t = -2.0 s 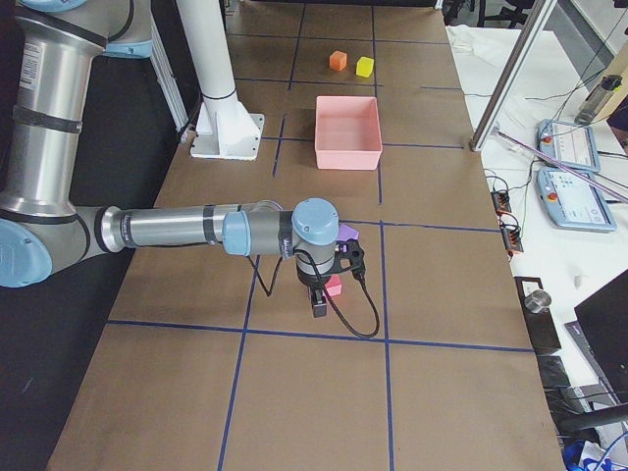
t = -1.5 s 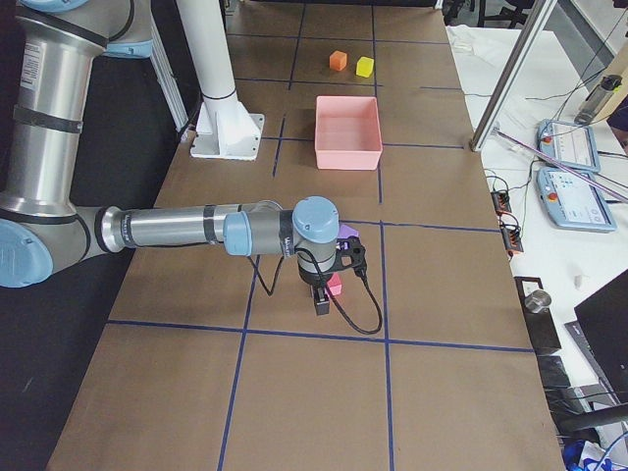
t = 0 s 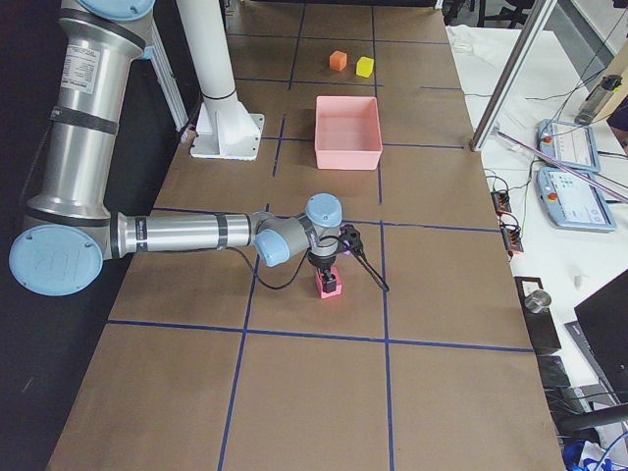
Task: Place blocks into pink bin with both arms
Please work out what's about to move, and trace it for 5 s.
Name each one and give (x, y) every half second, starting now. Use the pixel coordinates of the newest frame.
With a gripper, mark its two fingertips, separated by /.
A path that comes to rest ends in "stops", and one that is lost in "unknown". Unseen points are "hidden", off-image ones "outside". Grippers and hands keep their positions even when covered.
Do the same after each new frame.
red block: (329, 284) (329, 280) (329, 276) (328, 253) (326, 192) (325, 131) (330, 122) (332, 139) stops
robot's left gripper: outside outside outside outside outside outside outside (342, 11)/(336, 15) (341, 36)/(334, 43) (340, 51)/(333, 60) (342, 55)/(335, 65)
robot's right gripper: (315, 264)/(326, 289) (319, 267)/(330, 291) (323, 272)/(333, 292) (328, 246)/(336, 261) (329, 176)/(336, 191) (325, 127)/(328, 141) (331, 115)/(331, 129) (332, 111)/(331, 131) (331, 118)/(329, 140) (330, 123)/(328, 145) (331, 124)/(328, 146)

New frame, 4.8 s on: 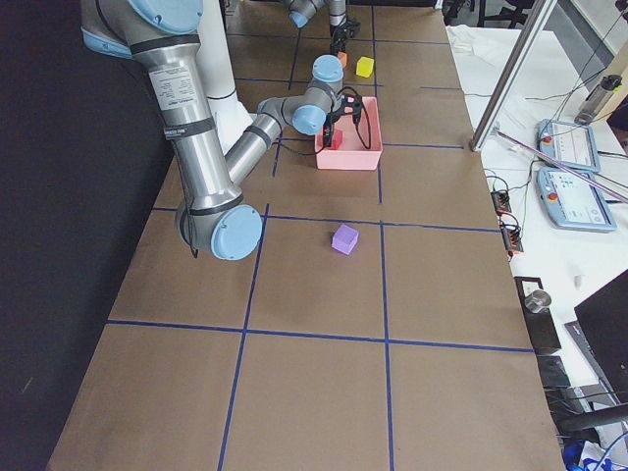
purple block: (344, 238) (344, 238) (344, 238) (344, 239) (344, 239) (344, 239) (345, 240) (346, 240) (346, 240) (346, 225) (343, 183)
orange block: (338, 61) (338, 61) (340, 60) (342, 67) (341, 89) (340, 110) (339, 118) (339, 118) (339, 118) (339, 118) hidden
robot's left gripper: (342, 54)/(335, 63) (339, 59)/(332, 69) (335, 64)/(330, 69) (342, 74)/(342, 75) (339, 97)/(340, 100) (340, 95)/(341, 99) stops
robot's right gripper: (331, 124)/(328, 146) (331, 125)/(328, 147) (334, 130)/(332, 152) (343, 153)/(341, 175) (351, 179)/(348, 201) (349, 207)/(344, 229) (349, 219)/(343, 240) (348, 226)/(340, 246) (344, 230)/(336, 248) (351, 231)/(345, 244) (362, 188)/(357, 201)

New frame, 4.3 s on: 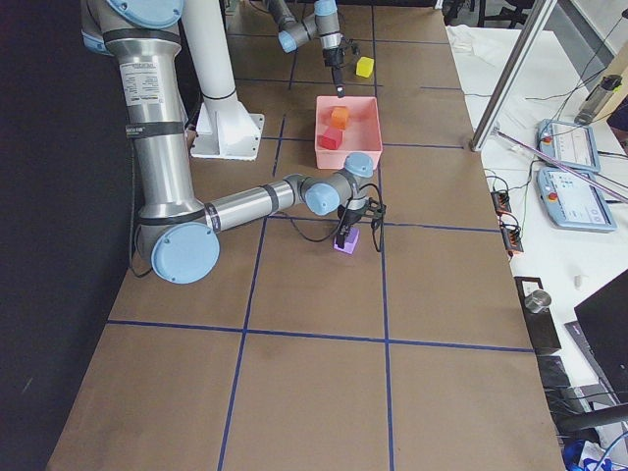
purple block: (346, 239) (344, 197) (341, 155) (339, 131) (338, 146) stops
yellow block: (364, 67) (364, 67) (364, 67) (364, 67) (364, 67) (364, 67) (364, 67) (365, 67) (367, 67) (368, 67) (355, 100)
robot's left gripper: (340, 94)/(341, 98) (342, 94)/(343, 97) (339, 86)/(340, 88) (340, 71)/(340, 75) (354, 53)/(349, 61) (366, 50)/(359, 59) (371, 57)/(364, 66) (370, 60)/(364, 69) (367, 66)/(362, 72) (368, 69)/(367, 71) (357, 92)/(357, 94)
robot's right gripper: (348, 232)/(341, 246) (359, 210)/(354, 224) (355, 143)/(352, 157) (337, 120)/(333, 137) (335, 120)/(331, 140) (332, 128)/(327, 149) (331, 131)/(325, 152) (331, 131)/(325, 152) (331, 131)/(326, 152) (335, 137)/(329, 158) (338, 142)/(332, 164)

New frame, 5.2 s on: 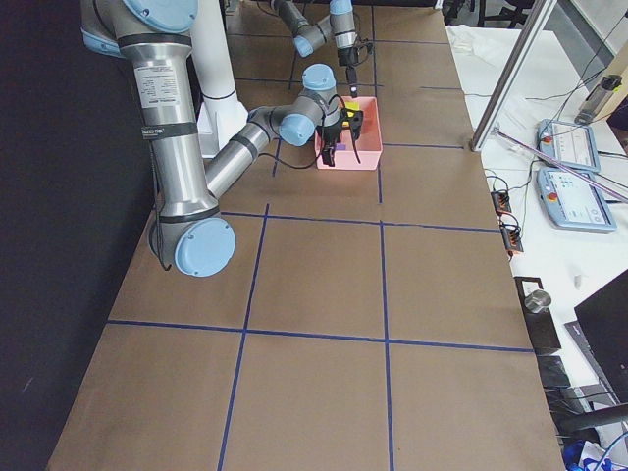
yellow block: (351, 111) (354, 137) (355, 146) stops
robot's left gripper: (354, 96)/(355, 98) (355, 91)/(356, 93) (363, 60)/(361, 64) (365, 15)/(360, 19) outside outside outside outside outside stops
robot's right gripper: (337, 143)/(332, 165) (338, 150)/(333, 172) (346, 170)/(344, 194) (351, 205)/(352, 233) (343, 254)/(348, 284) (330, 268)/(334, 300) (328, 259)/(332, 290) (325, 261)/(330, 292) (323, 263)/(328, 295) (323, 264)/(327, 296) (315, 275)/(319, 307)

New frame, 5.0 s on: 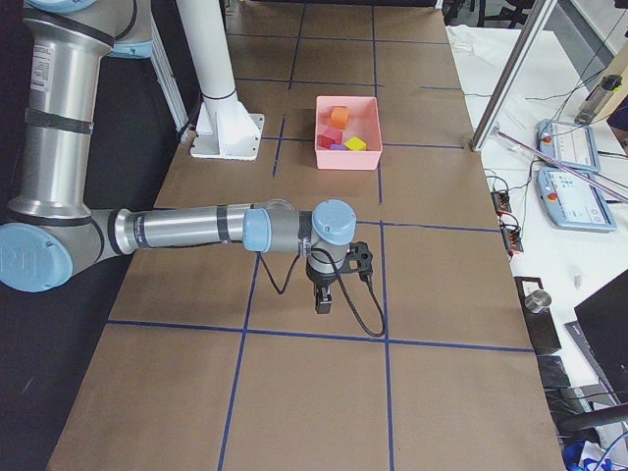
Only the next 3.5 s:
robot's right gripper: (315, 275)/(319, 307) (314, 285)/(318, 318) (313, 288)/(316, 321) stops

